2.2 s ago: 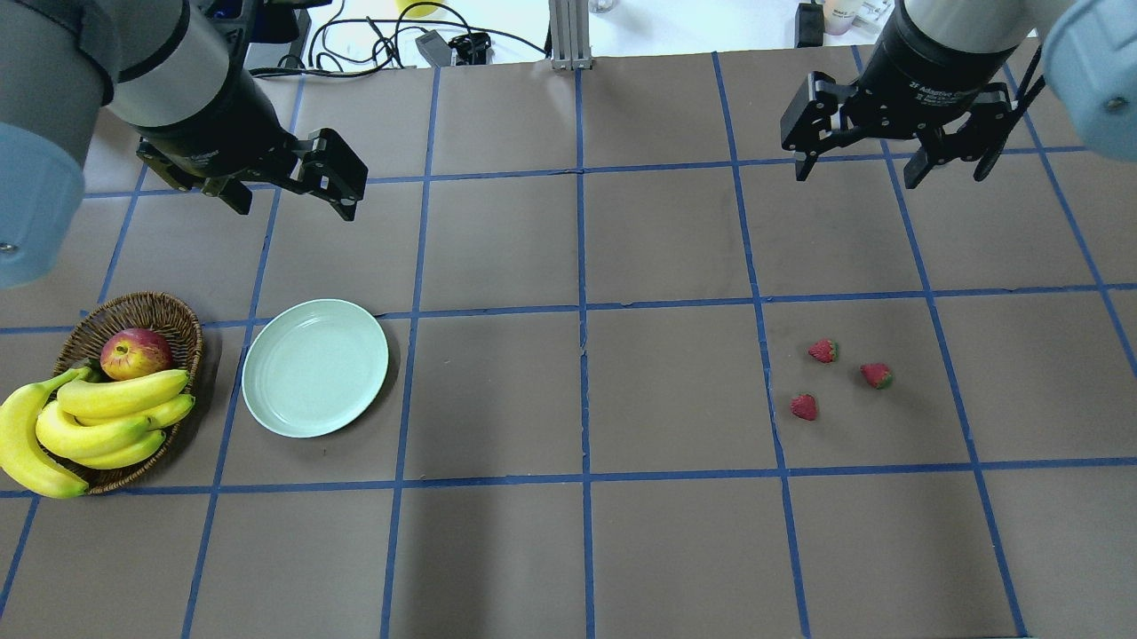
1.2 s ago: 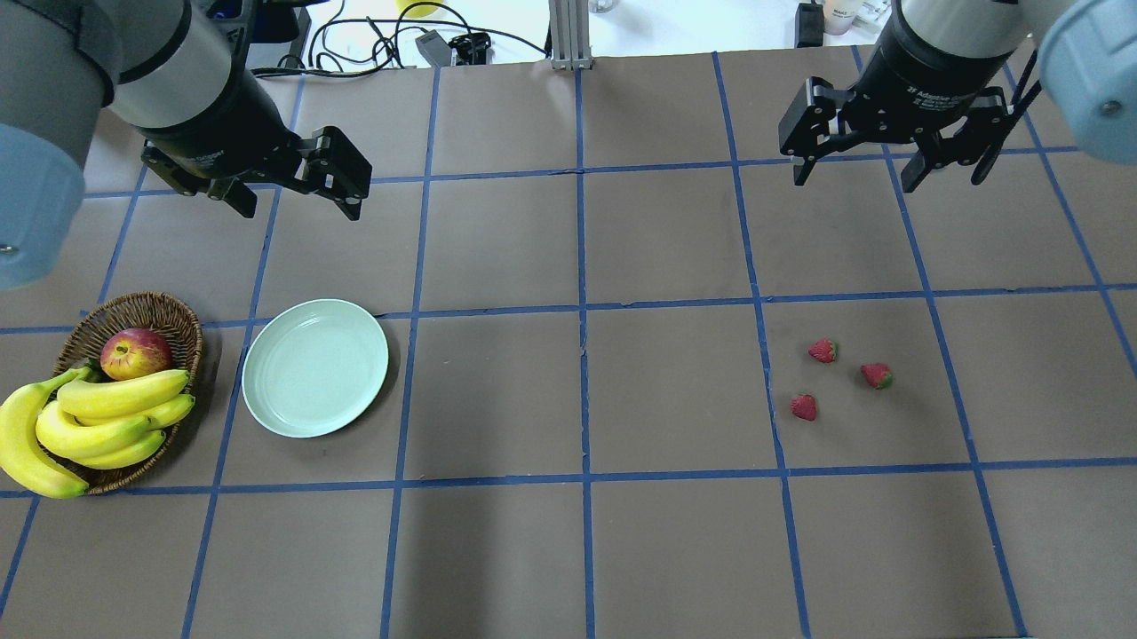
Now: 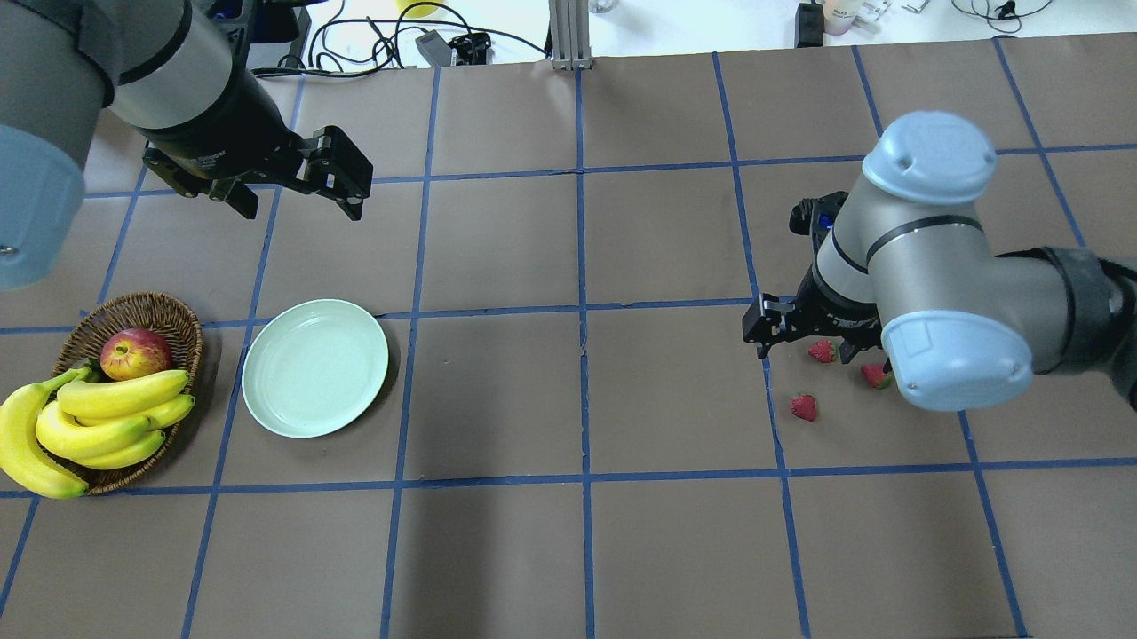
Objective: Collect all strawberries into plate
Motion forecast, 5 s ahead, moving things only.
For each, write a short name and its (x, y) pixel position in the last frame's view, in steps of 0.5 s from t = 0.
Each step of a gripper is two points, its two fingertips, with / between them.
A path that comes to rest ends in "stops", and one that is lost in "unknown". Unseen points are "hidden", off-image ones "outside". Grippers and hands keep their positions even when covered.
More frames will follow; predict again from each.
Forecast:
red strawberry: (805, 408) (805, 408) (805, 408) (805, 408) (800, 401) (761, 377) (632, 368) (556, 362) hidden (537, 355) (537, 355)
robot's right gripper: (763, 351)/(839, 356) (777, 387)/(846, 392) (777, 412)/(839, 417) (788, 418)/(822, 421) (794, 407)/(816, 409) (751, 386)/(773, 388) (611, 379)/(632, 383) (517, 368)/(537, 372) (505, 373)/(547, 382) (526, 336)/(590, 348) (645, 312)/(711, 314)

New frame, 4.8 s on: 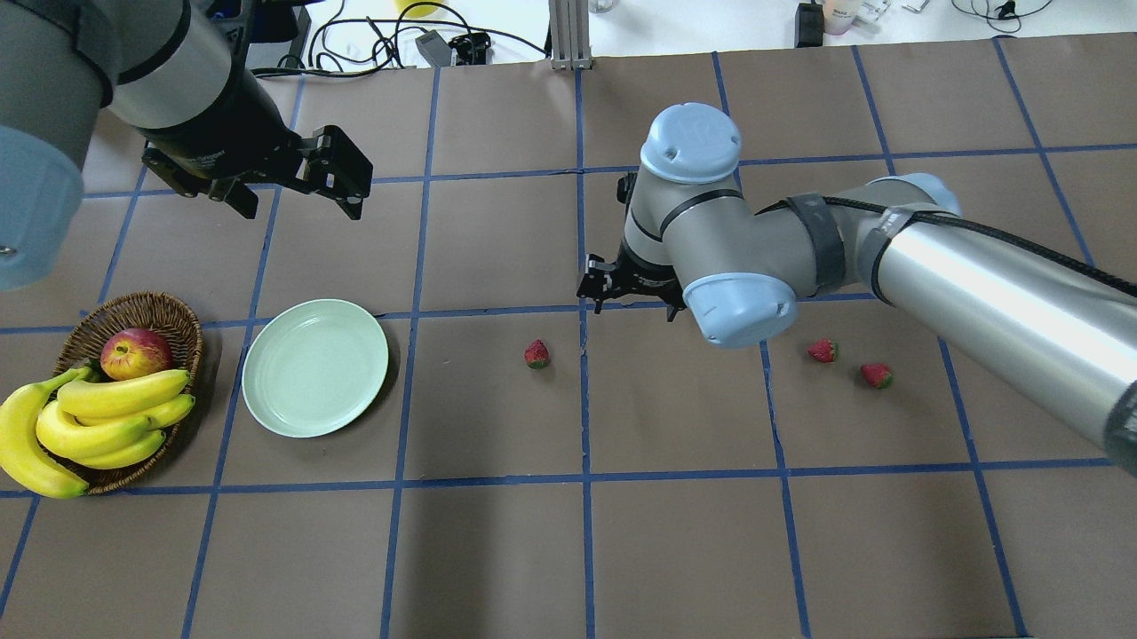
red strawberry: (537, 355) (537, 355) (537, 355) (537, 355) (537, 355) (537, 355) (537, 355) (537, 355) (528, 351) (514, 343) (405, 317)
red strawberry: (823, 351) (823, 351) (823, 351) (823, 351) (823, 351) (805, 350) (776, 348) (747, 345) (723, 349) (701, 356) (621, 370)
robot's left gripper: (260, 212)/(355, 210) (261, 219)/(357, 218) (296, 219)/(387, 213) (333, 212)/(418, 202) (397, 238)/(472, 227) (447, 282)/(514, 271) (487, 313)/(548, 301) (506, 342)/(562, 334) (520, 361)/(550, 357) (508, 352)/(530, 350) (405, 321)/(428, 320)
robot's right gripper: (597, 309)/(663, 317) (708, 328)/(772, 320) (769, 351)/(829, 333) (785, 363)/(841, 341) (792, 362)/(843, 341) (809, 364)/(836, 352) (806, 353)/(827, 345) (743, 346)/(767, 345) (705, 356)/(729, 357) (686, 360)/(710, 363) (610, 373)/(634, 379)

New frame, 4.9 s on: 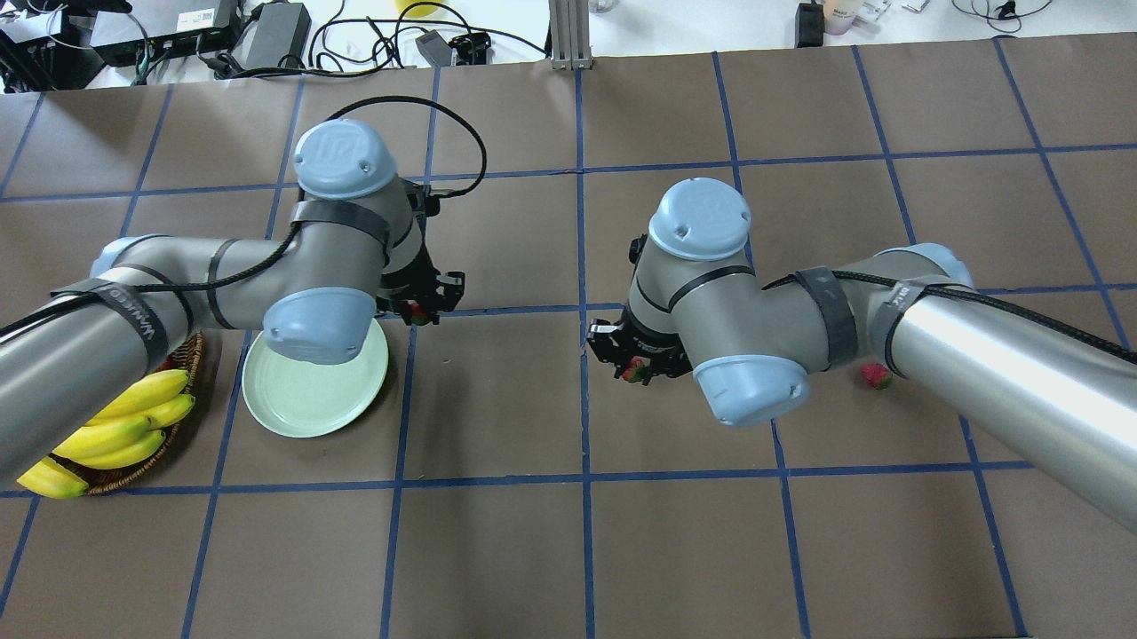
red strawberry: (418, 314) (335, 338) (334, 350) (357, 351) (357, 351) hidden (353, 351) hidden hidden hidden hidden
red strawberry: (634, 369) (541, 376) (515, 381) (512, 380) (512, 380) (512, 380) (512, 380) (511, 378) (504, 362) (442, 353) (363, 345)
robot's left gripper: (421, 321)/(444, 320) (329, 347)/(350, 348) (311, 352)/(341, 354) (288, 318)/(352, 321) (336, 310)/(402, 304) (442, 344)/(503, 321) (486, 376)/(543, 347) (497, 384)/(538, 364) (505, 374)/(525, 365) (420, 326)/(442, 321) (306, 311)/(327, 311)
robot's right gripper: (623, 372)/(647, 377) (523, 376)/(545, 384) (504, 382)/(526, 390) (523, 347)/(587, 361) (655, 339)/(723, 343) (777, 369)/(845, 361) (853, 383)/(915, 372) (853, 388)/(894, 382) (860, 378)/(882, 376) (771, 361)/(794, 361) (614, 374)/(636, 379)

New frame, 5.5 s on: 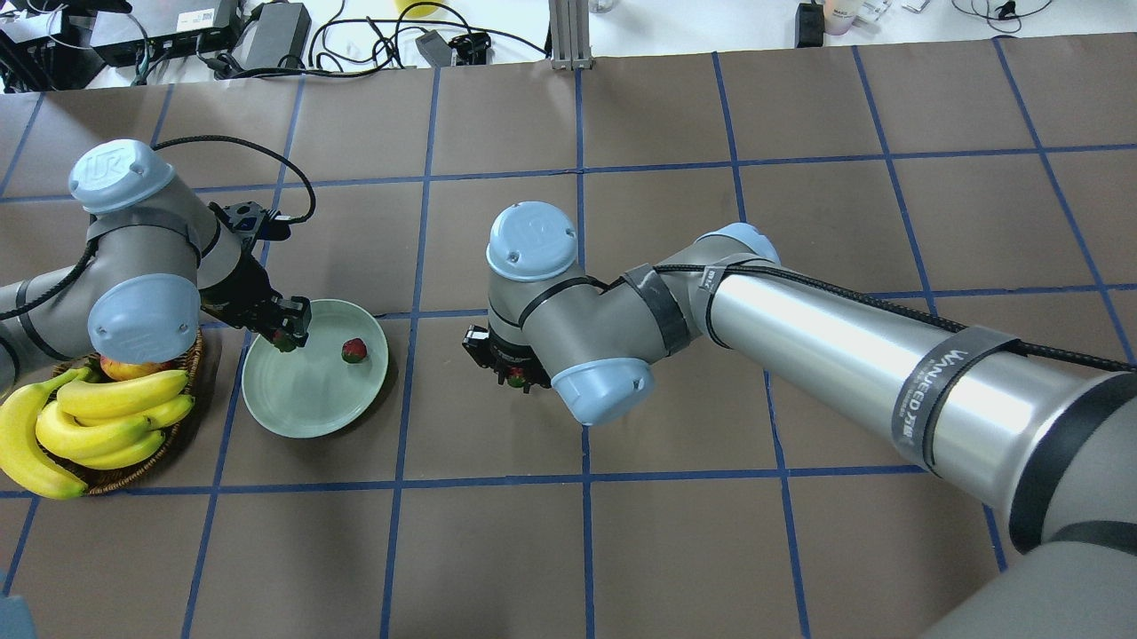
red strawberry: (286, 337) (296, 405) (299, 413) stops
red strawberry: (517, 376) (513, 380) (513, 380) (513, 380) (513, 380) (513, 380) (507, 374) (480, 349) (420, 332) (362, 348) (313, 365)
robot's left gripper: (283, 339)/(305, 341) (258, 326)/(306, 331) (254, 295)/(316, 301) (359, 302)/(422, 303) (457, 345)/(515, 339) (486, 375)/(539, 366) (499, 382)/(531, 376) (492, 365)/(514, 362) (388, 315)/(411, 316) (289, 325)/(311, 328) (298, 346)/(330, 350)
robot's right gripper: (507, 378)/(528, 385) (492, 372)/(536, 386) (574, 296)/(645, 310) (700, 251)/(787, 253) (753, 198)/(855, 191) (757, 150)/(863, 141) (798, 121)/(906, 119) (810, 131)/(920, 133) (808, 143)/(918, 147) stops

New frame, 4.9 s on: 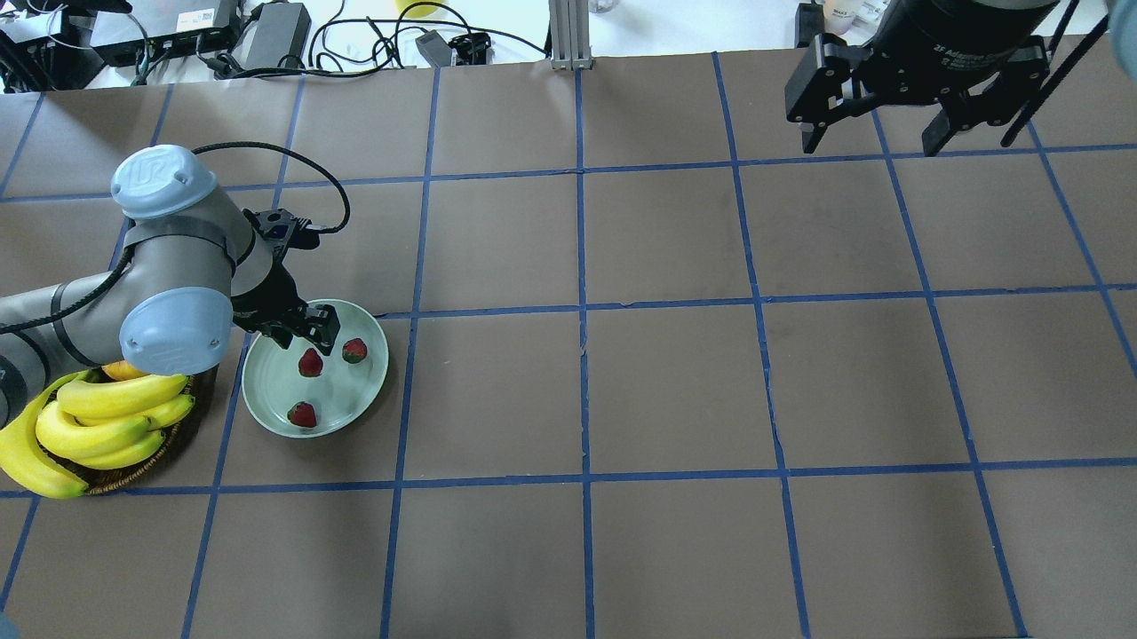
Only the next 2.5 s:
red strawberry: (311, 362) (331, 388) (346, 405) stops
robot's left gripper: (298, 346)/(324, 350) (271, 317)/(333, 323) (232, 242)/(312, 246) (272, 209)/(367, 212) (254, 193)/(351, 194) (222, 194)/(319, 188)

